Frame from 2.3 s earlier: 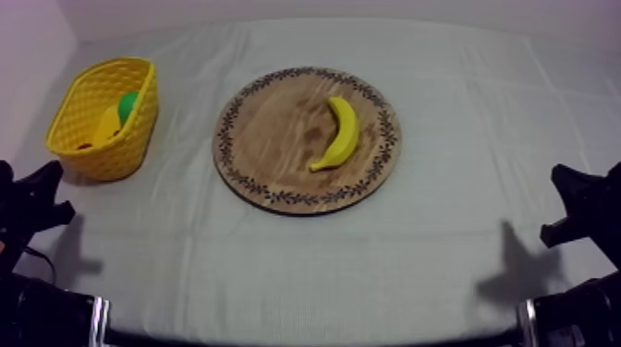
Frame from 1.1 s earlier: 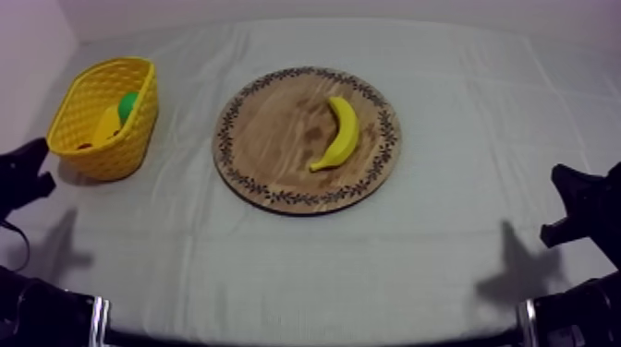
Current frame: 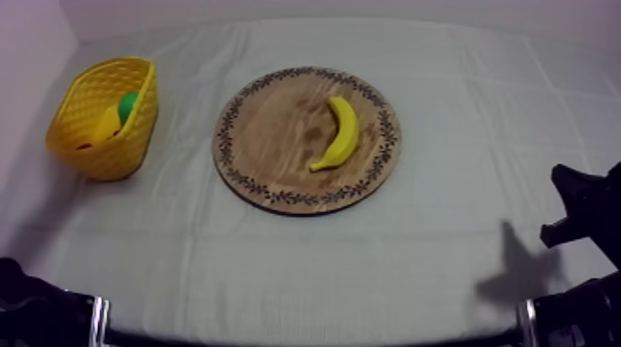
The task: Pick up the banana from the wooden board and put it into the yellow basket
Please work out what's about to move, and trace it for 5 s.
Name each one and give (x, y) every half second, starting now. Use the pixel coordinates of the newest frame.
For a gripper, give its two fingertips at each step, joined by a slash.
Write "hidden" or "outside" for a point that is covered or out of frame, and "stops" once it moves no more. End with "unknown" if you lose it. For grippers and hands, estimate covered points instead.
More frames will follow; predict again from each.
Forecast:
yellow banana: (341, 135) (341, 135) (341, 135) (341, 135) (341, 135) (341, 135) (341, 135) (341, 135) (317, 119) (258, 79) (199, 39)
robot's left gripper: outside outside outside (334, 14)/(347, 14) (300, 24)/(358, 26) (289, 60)/(344, 63) (295, 108)/(343, 114) (317, 123)/(359, 130) (330, 129)/(357, 135) (323, 110)/(340, 114) (233, 54)/(252, 58)

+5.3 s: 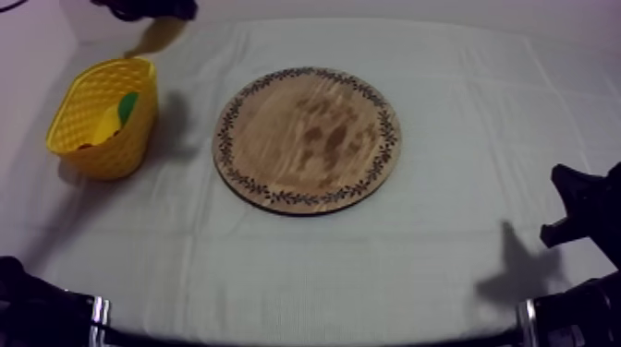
yellow banana: (163, 16) (105, 0) (79, 34) (79, 86) (94, 105) (107, 120) stops
robot's left gripper: (161, 12)/(181, 13) outside (75, 44)/(92, 41) (77, 93)/(93, 91) (71, 91)/(103, 86) (67, 79)/(109, 72) (62, 34)/(67, 33) (21, 15)/(21, 14) (7, 92)/(7, 92) (43, 162)/(43, 162) (47, 165)/(47, 165)

